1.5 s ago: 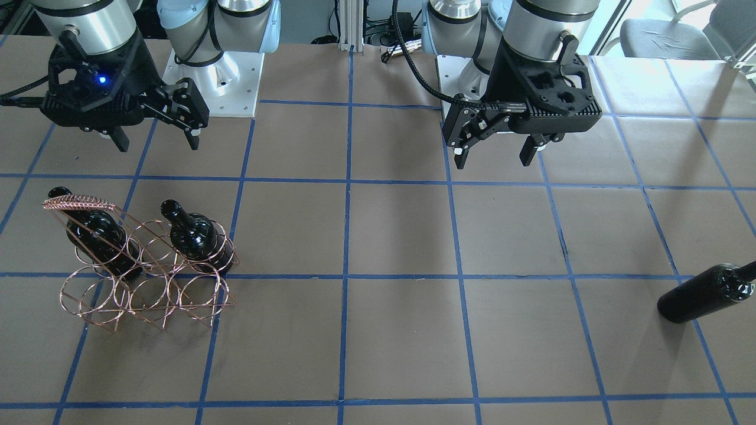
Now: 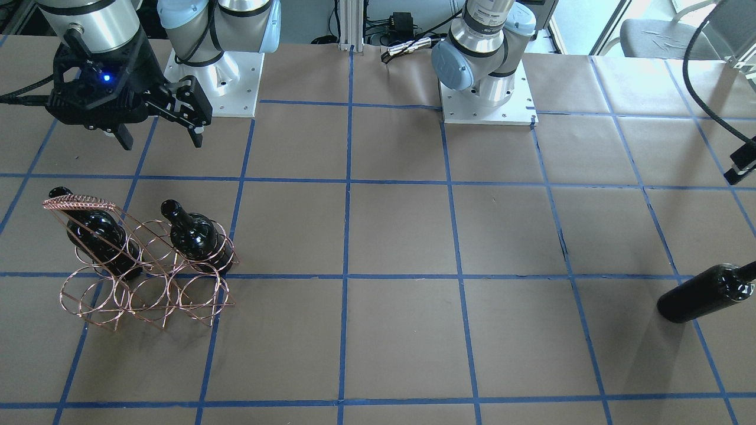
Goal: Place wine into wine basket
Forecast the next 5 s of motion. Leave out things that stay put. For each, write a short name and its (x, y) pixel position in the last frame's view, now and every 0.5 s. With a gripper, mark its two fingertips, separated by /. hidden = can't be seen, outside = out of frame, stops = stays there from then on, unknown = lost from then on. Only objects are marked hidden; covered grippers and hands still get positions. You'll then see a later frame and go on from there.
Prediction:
dark wine bottle: (710, 292) (710, 292) (710, 292) (712, 291) (714, 291) (715, 290) (694, 281) (612, 242) (524, 201) (471, 179) (463, 179)
robot's left gripper: outside/(726, 181) outside outside/(729, 268) outside/(727, 272) outside/(734, 269) outside/(749, 266) (750, 258)/(732, 256) (663, 230)/(646, 230) (537, 172)/(521, 176) (491, 138)/(476, 142) (485, 144)/(471, 149)
robot's right gripper: (197, 145)/(133, 147) (198, 145)/(133, 148) (197, 147)/(132, 149) (195, 147)/(130, 149) (196, 147)/(131, 149) (195, 147)/(130, 149) (193, 148)/(128, 149) (194, 149)/(129, 151) (188, 141)/(122, 142) (187, 122)/(119, 123) (188, 117)/(120, 118)

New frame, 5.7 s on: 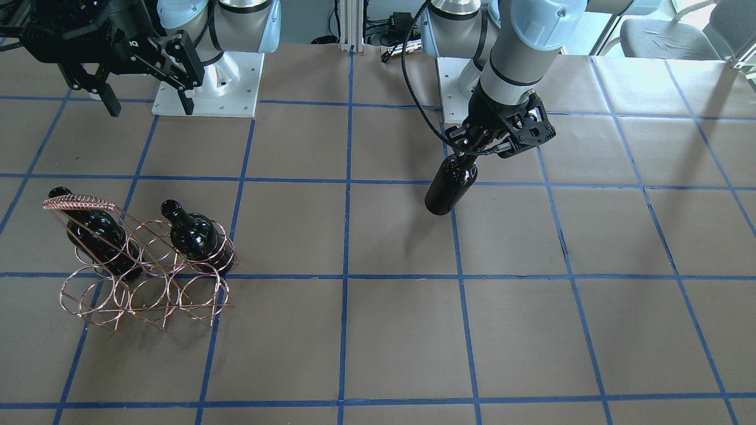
robot's left gripper: (474, 152)/(460, 158) (472, 154)/(457, 159) (487, 148)/(453, 162) (538, 137)/(494, 153) (650, 101)/(603, 110) (687, 83)/(636, 89) (694, 77)/(642, 83) stops
robot's right gripper: (189, 114)/(121, 115) (189, 114)/(121, 115) (190, 113)/(122, 114) (213, 118)/(150, 113) (301, 130)/(245, 120) (396, 160)/(345, 147) (460, 160)/(411, 149) (479, 154)/(431, 146) (484, 152)/(439, 146) (477, 152)/(437, 146) (470, 152)/(445, 149)

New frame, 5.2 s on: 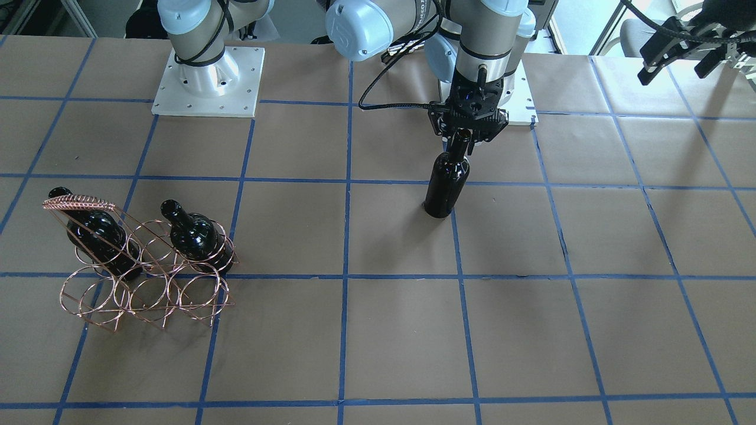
dark wine bottle: (448, 181) (446, 170) (440, 159) (370, 146) (301, 133) (243, 129) (194, 130) (148, 135) (135, 161) (123, 187) (112, 212)
robot's left gripper: (695, 75)/(643, 81) (692, 75)/(640, 81) (687, 72)/(636, 80) (660, 76)/(612, 89) (588, 107)/(536, 117) (556, 129)/(501, 134) (556, 138)/(498, 141) (564, 135)/(504, 136) (564, 134)/(503, 134) (568, 134)/(506, 133) (570, 134)/(508, 132)
robot's right gripper: (469, 152)/(449, 149) (469, 148)/(453, 146) (457, 125)/(440, 122) (395, 107)/(376, 104) (308, 96)/(287, 92) (248, 68)/(225, 65) (201, 72)/(178, 69) (130, 89)/(106, 87) (80, 119)/(56, 116) (69, 149)/(46, 146) (77, 168)/(54, 166)

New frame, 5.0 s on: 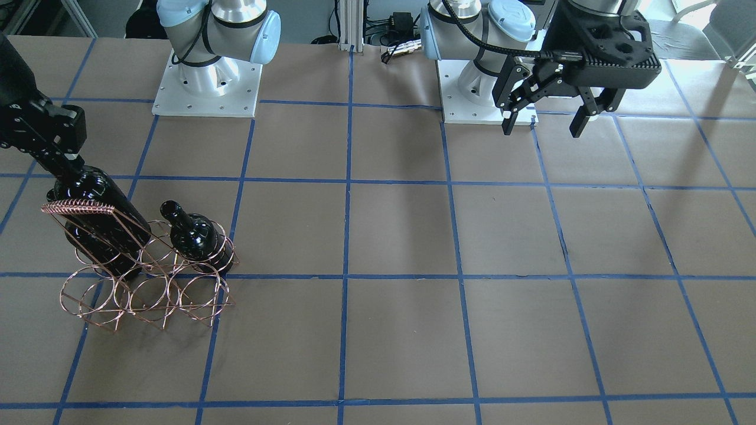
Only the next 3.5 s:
dark wine bottle: (111, 211) (120, 217) (128, 222) (137, 226) (142, 229) stops
robot's right gripper: (76, 167)/(53, 165) (92, 178)/(70, 176) (99, 186)/(78, 184) (109, 196)/(89, 194) (122, 203)/(103, 201) (128, 211)/(109, 208) (129, 210)/(94, 205) (145, 189)/(96, 183)

